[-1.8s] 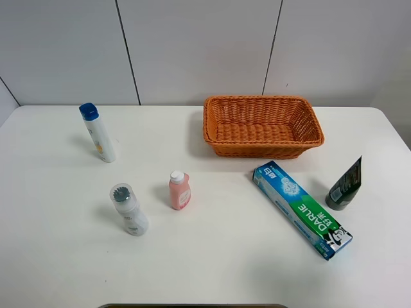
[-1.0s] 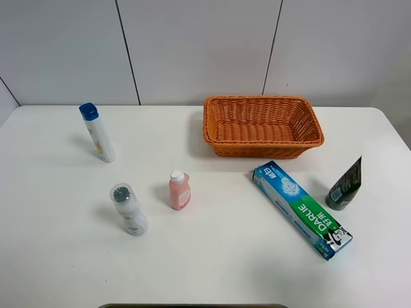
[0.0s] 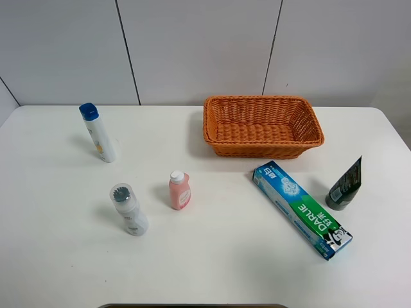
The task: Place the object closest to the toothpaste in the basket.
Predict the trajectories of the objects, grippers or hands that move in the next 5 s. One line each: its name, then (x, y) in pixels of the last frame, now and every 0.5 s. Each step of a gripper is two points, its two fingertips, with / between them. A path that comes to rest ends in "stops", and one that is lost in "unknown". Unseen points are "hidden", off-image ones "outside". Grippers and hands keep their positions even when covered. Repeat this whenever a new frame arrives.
black cosmetic tube: (345, 187) (345, 187) (345, 187) (345, 187) (345, 187) (345, 187) (345, 187) (346, 187) (346, 188) (348, 184) (352, 177)
black robot gripper: outside outside (383, 144)/(410, 162) (360, 149)/(410, 167) (340, 162)/(395, 180) (330, 175)/(382, 191) (323, 186)/(372, 201) (323, 187)/(367, 201) (335, 189)/(359, 198) (341, 186)/(357, 192) (345, 179)/(361, 185)

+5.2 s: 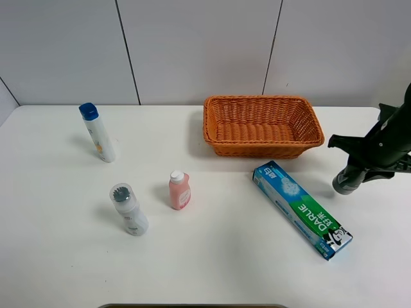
black cosmetic tube: (354, 173) (380, 147) (363, 119) (319, 102) (292, 91) (276, 98) (265, 116) (261, 124) stops
black robot gripper: (347, 176)/(363, 182) (373, 148)/(388, 155) (356, 118)/(361, 128) (310, 102)/(315, 111) (283, 91)/(288, 100) (268, 98)/(273, 105) (255, 116)/(262, 123) (251, 124)/(258, 131) (250, 126)/(258, 132) (250, 126)/(258, 132) (244, 126)/(259, 132)

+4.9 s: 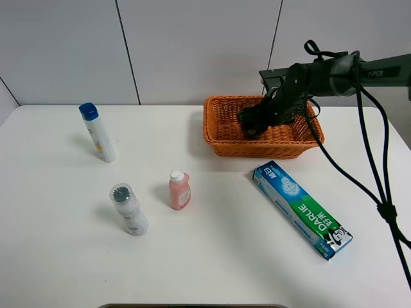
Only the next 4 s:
black robot gripper: (244, 126)/(259, 133) (241, 126)/(258, 130) (259, 85)/(279, 86) (281, 36)/(303, 35) outside outside outside outside outside

